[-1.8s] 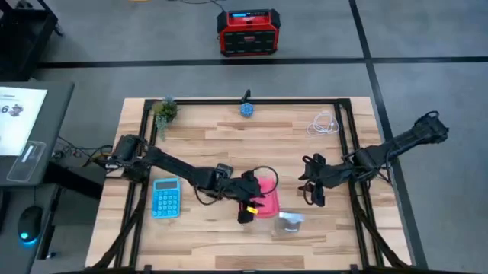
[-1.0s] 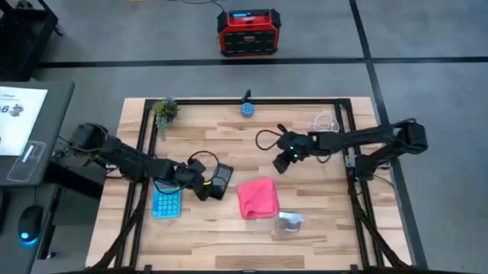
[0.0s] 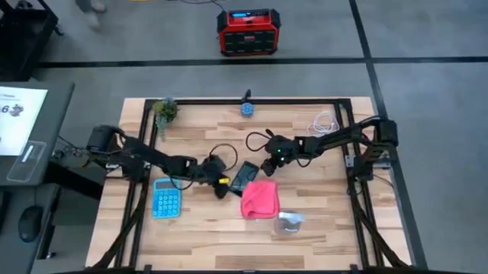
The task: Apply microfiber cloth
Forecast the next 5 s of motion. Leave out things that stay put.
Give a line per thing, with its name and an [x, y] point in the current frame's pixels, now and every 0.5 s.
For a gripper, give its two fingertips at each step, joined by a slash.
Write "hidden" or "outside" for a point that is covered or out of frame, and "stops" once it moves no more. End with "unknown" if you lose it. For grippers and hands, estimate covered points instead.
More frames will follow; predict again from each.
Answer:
black smartphone: [244, 178] [247, 173] [249, 169] [253, 168] [258, 167] [261, 168] [264, 174] [263, 179] [262, 182] stops
left gripper: [237, 188]/[234, 179] [241, 185]/[237, 178] [245, 182]/[240, 176] [249, 181]/[245, 174] [252, 180]/[250, 172] [257, 179]/[256, 170] [263, 181]/[262, 174] [261, 184]/[259, 179] [260, 187]/[257, 182] stops
right gripper: [263, 164]/[268, 169] [257, 163]/[262, 169] [253, 162]/[257, 168] [256, 162]/[260, 168] [259, 162]/[262, 168] [262, 163]/[264, 170] [263, 168]/[268, 175] [273, 165]/[276, 173] [287, 175]/[288, 185] [307, 204]/[308, 216] [294, 205]/[294, 221]

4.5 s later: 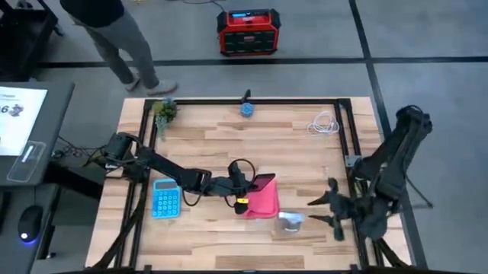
black smartphone: [262, 183] [261, 183] [261, 182] [260, 180] [260, 178] [255, 174] stops
pink microfiber cloth: [259, 198] [259, 198] [259, 195] [260, 188] [260, 180] stops
clear spray bottle: [288, 223] [287, 223] [287, 221] [289, 218] [291, 214] [287, 211] [284, 208] [284, 207] [282, 208] stops
left gripper: [258, 187]/[256, 183] [258, 188]/[256, 183] [258, 188]/[256, 183] [258, 186]/[256, 181] [259, 184]/[256, 179] [254, 180]/[251, 176] stops
right gripper: [307, 204]/[308, 216] [294, 205]/[294, 221] [288, 204]/[286, 221] [291, 202]/[289, 215] [295, 199]/[292, 209] [291, 197]/[287, 206] [291, 194]/[286, 208] [298, 203]/[291, 223] [294, 210]/[291, 229] [292, 215]/[293, 235] [297, 195]/[295, 213]

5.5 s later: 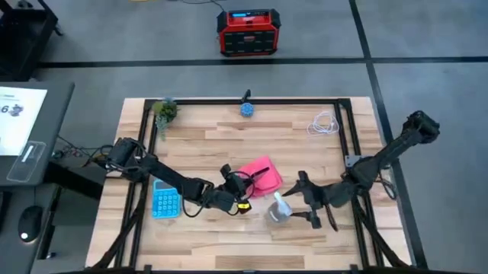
clear spray bottle: [279, 209] [277, 210] [276, 210] [276, 210] [276, 210] [276, 210] [275, 210] [274, 208] [274, 207] [278, 202] [291, 192]
right gripper: [281, 196]/[289, 215] [277, 193]/[285, 216] [275, 193]/[279, 218] [274, 192]/[279, 217] [274, 192]/[276, 216] [269, 195]/[274, 218] [265, 197]/[272, 217] [266, 195]/[271, 215] [267, 195]/[270, 212] [270, 192]/[273, 206] [284, 179]/[284, 197]

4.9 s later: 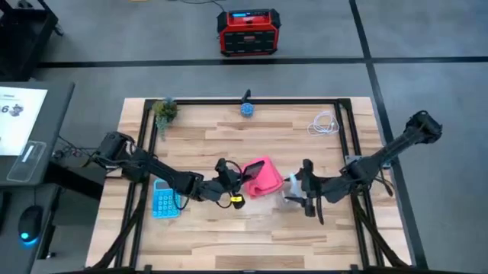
black smartphone: [252, 172] [255, 172] [254, 173] [253, 173] [254, 173] [247, 177] [240, 179] [239, 180] [240, 183] stops
pink microfiber cloth: [262, 177] [262, 177] [262, 177] [262, 177] [262, 177] [253, 178] [246, 179] [246, 180] [245, 181] stops
clear spray bottle: [291, 192] [294, 191] [301, 188] [309, 180] [315, 175] [315, 173] stops
left gripper: [251, 177]/[247, 174] [255, 177]/[251, 173] [254, 177]/[250, 173] [253, 177]/[249, 173] [254, 178]/[250, 174] [247, 180]/[243, 176] [241, 182]/[237, 177] [240, 184]/[237, 179] [240, 186]/[237, 182] stops
right gripper: [284, 180]/[284, 197] [289, 177]/[287, 195] [299, 169]/[295, 187] [308, 156]/[304, 174] [300, 158]/[297, 177] [268, 172]/[266, 192] [255, 174]/[253, 192] [253, 173]/[252, 189] [249, 174]/[250, 188] [246, 174]/[247, 184] [244, 177]/[246, 185]

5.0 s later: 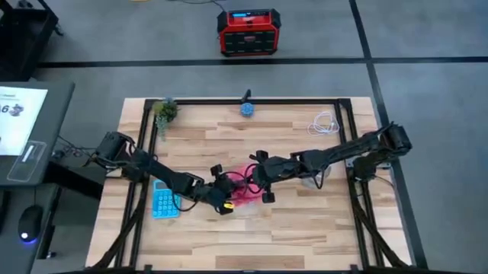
right gripper: [244, 177]/[246, 185] [243, 180]/[245, 186] [245, 176]/[247, 181] [244, 181]/[246, 186] [241, 184]/[242, 189] [237, 187]/[239, 192] [236, 188]/[238, 193] [236, 185]/[238, 189] [237, 185]/[239, 189] stops

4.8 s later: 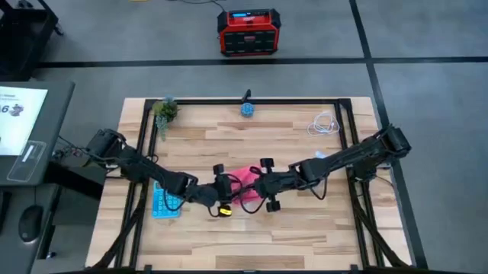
black smartphone: [237, 188] [230, 191] [224, 194] [225, 194] [225, 194] [228, 192] [235, 189] [237, 191] [237, 192] [228, 186] [211, 171]
left gripper: [238, 191]/[236, 186] [232, 194]/[229, 190] [227, 197]/[225, 192] [228, 197]/[226, 192] [227, 197]/[225, 192] [230, 195]/[227, 190] [236, 192]/[233, 188] [238, 194]/[235, 190] [238, 195]/[235, 191] [229, 192]/[226, 187] [212, 182]/[207, 178]

